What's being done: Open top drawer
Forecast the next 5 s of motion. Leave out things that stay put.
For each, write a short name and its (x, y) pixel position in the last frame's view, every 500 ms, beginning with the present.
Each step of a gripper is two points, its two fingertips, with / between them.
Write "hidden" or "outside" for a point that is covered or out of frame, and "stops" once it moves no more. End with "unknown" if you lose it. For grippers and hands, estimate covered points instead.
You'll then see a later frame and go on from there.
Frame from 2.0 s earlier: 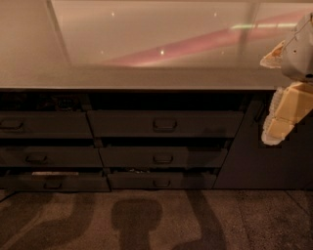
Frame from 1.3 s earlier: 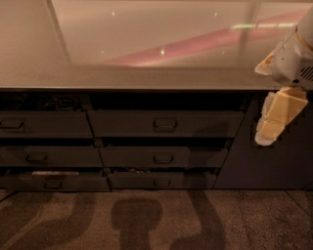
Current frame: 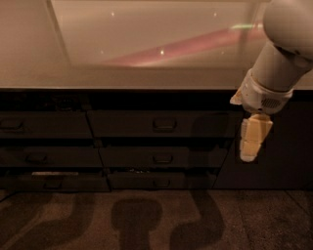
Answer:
robot gripper: (231, 102)/(247, 160) (226, 102)/(255, 161) (224, 104)/(257, 162) (215, 107)/(259, 163) (210, 110)/(259, 165) (212, 118)/(260, 180) (217, 142)/(263, 218) (215, 136)/(253, 210) (219, 129)/(252, 196) (225, 125)/(254, 182) (227, 125)/(255, 179)

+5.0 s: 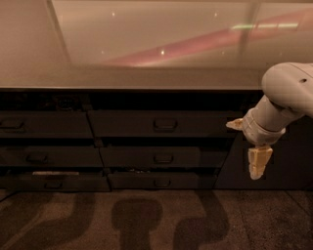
robot gripper: (227, 125)/(255, 179) (224, 130)/(257, 190) (226, 138)/(262, 199) (230, 143)/(265, 206) (235, 146)/(268, 210) (241, 150)/(272, 217) (246, 144)/(277, 210) (247, 127)/(278, 189) (247, 112)/(274, 170) (251, 111)/(276, 170) (255, 110)/(279, 169)

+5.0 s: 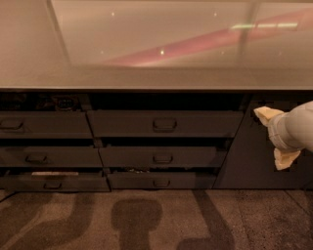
robot gripper: (255, 110)/(279, 169) (249, 114)/(276, 172) (244, 117)/(274, 173) (241, 116)/(272, 170) (242, 106)/(267, 158) (241, 100)/(263, 151) (236, 102)/(258, 151) (225, 109)/(251, 155) (223, 109)/(249, 153) (221, 109)/(247, 152) (220, 110)/(246, 152)

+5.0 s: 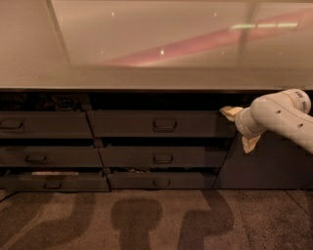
robot gripper: (220, 110)/(246, 152) (220, 115)/(245, 159) (219, 111)/(243, 154) (219, 108)/(241, 150) (222, 106)/(243, 147) (224, 109)/(242, 148) (224, 109)/(239, 145) (223, 109)/(231, 134) (223, 109)/(228, 129) stops

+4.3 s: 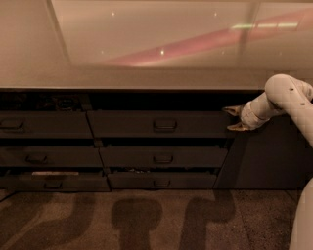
dark gray drawer: (165, 122) (165, 122) (165, 122) (165, 123) (166, 124) (166, 125) (166, 127) (165, 128) stops
robot gripper: (223, 109)/(227, 128) (223, 110)/(228, 128) (223, 110)/(228, 128) (224, 110)/(229, 128) (228, 112)/(233, 126) (233, 114)/(238, 125) (234, 116)/(239, 126) (235, 118)/(240, 128) (236, 120)/(241, 129) (236, 120)/(241, 129) (238, 124)/(240, 128)

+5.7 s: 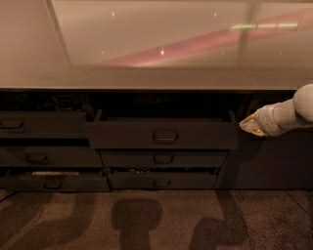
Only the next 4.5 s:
robot gripper: (240, 124)/(241, 128) (244, 137)/(246, 140) (245, 137)/(247, 140) (244, 131)/(246, 135) (244, 125)/(246, 129) (237, 124)/(239, 128) (230, 123)/(233, 127) (230, 122)/(233, 126) (232, 119)/(234, 123) (231, 119)/(234, 123)

